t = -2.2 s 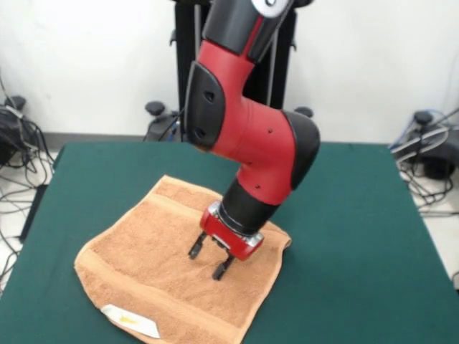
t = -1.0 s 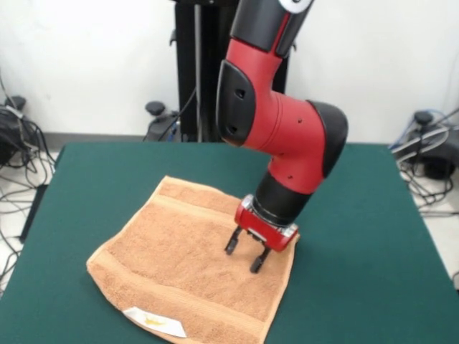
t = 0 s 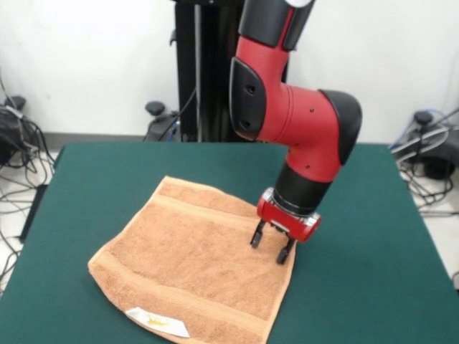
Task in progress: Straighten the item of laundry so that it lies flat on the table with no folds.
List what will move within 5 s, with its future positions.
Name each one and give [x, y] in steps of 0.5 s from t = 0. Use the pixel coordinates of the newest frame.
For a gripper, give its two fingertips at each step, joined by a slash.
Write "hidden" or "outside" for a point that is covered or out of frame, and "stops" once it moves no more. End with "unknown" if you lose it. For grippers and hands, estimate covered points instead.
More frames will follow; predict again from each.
gripper: [277, 264]/[257, 252] [283, 246]/[263, 235] [286, 235]/[266, 225] [286, 243]/[267, 233] [285, 244]/[266, 233] [286, 244]/[267, 232] [303, 247]/[282, 234] [311, 258]/[289, 245] [299, 282]/[279, 268] [295, 276]/[278, 260] [295, 275]/[278, 259]

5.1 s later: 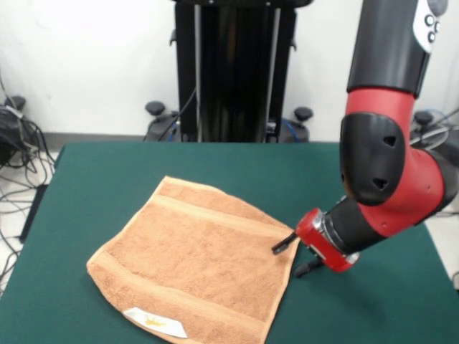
gripper: [295, 275]/[278, 259] [293, 261]/[278, 245] [283, 242]/[269, 227] [282, 243]/[268, 227] [282, 241]/[268, 226] [274, 229]/[261, 214] [273, 226]/[260, 211] [273, 226]/[260, 211] [276, 222]/[263, 207] [283, 215]/[270, 200] [285, 211]/[272, 197]

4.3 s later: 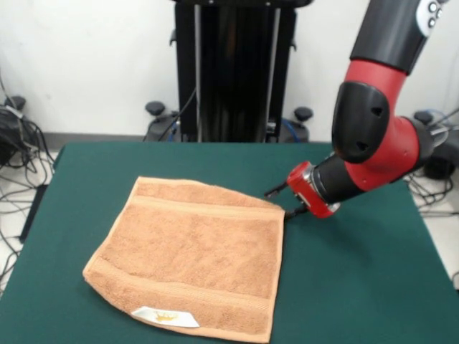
gripper: [281, 218]/[268, 204] [286, 213]/[273, 199] [283, 207]/[270, 193] [283, 200]/[271, 186] [277, 188]/[265, 174] [241, 188]/[227, 172] [174, 172]/[158, 153] [124, 204]/[104, 188] [159, 237]/[135, 223] [192, 247]/[166, 233] [171, 215]/[149, 203]

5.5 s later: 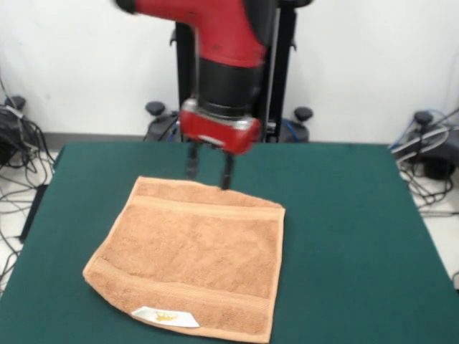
gripper: [206, 188]/[183, 179] [304, 188]/[279, 183] [286, 203]/[263, 199] [253, 202]/[231, 198] [260, 202]/[237, 198] [253, 207]/[232, 203] [242, 223]/[222, 218] [242, 224]/[222, 219] [253, 225]/[232, 220] [267, 229]/[245, 225] [269, 214]/[247, 209]

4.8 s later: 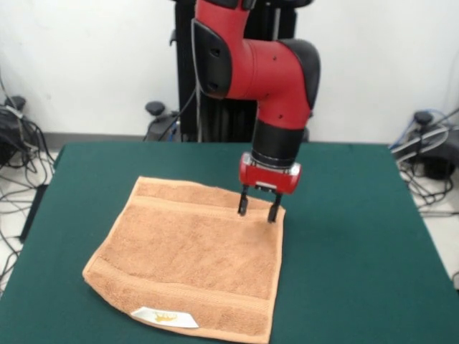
gripper: [269, 222]/[247, 218] [273, 204]/[251, 199] [288, 186]/[268, 183] [267, 193]/[248, 189] [263, 195]/[244, 192] [245, 203]/[225, 199] [221, 210]/[201, 205] [225, 220]/[204, 215] [229, 214]/[208, 209] [232, 211]/[210, 206] [237, 212]/[215, 207]

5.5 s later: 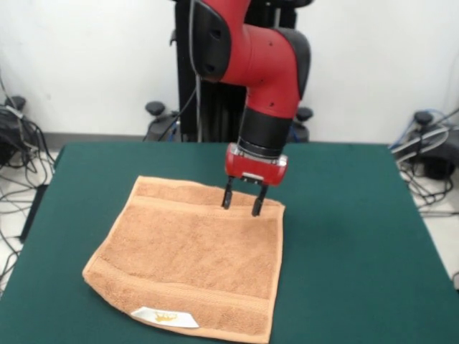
orange towel: [191, 257] [191, 257] [191, 257] [191, 257] [186, 254] [180, 243] [179, 244] [178, 244] [179, 243] stops
gripper: [250, 214]/[227, 209] [267, 219]/[245, 214] [283, 227]/[262, 220] [300, 224]/[280, 216] [268, 211]/[251, 200] [225, 182]/[215, 166] [220, 194]/[210, 179] [224, 217]/[209, 203] [236, 217]/[219, 205] [264, 222]/[246, 212] [259, 198]/[240, 188]

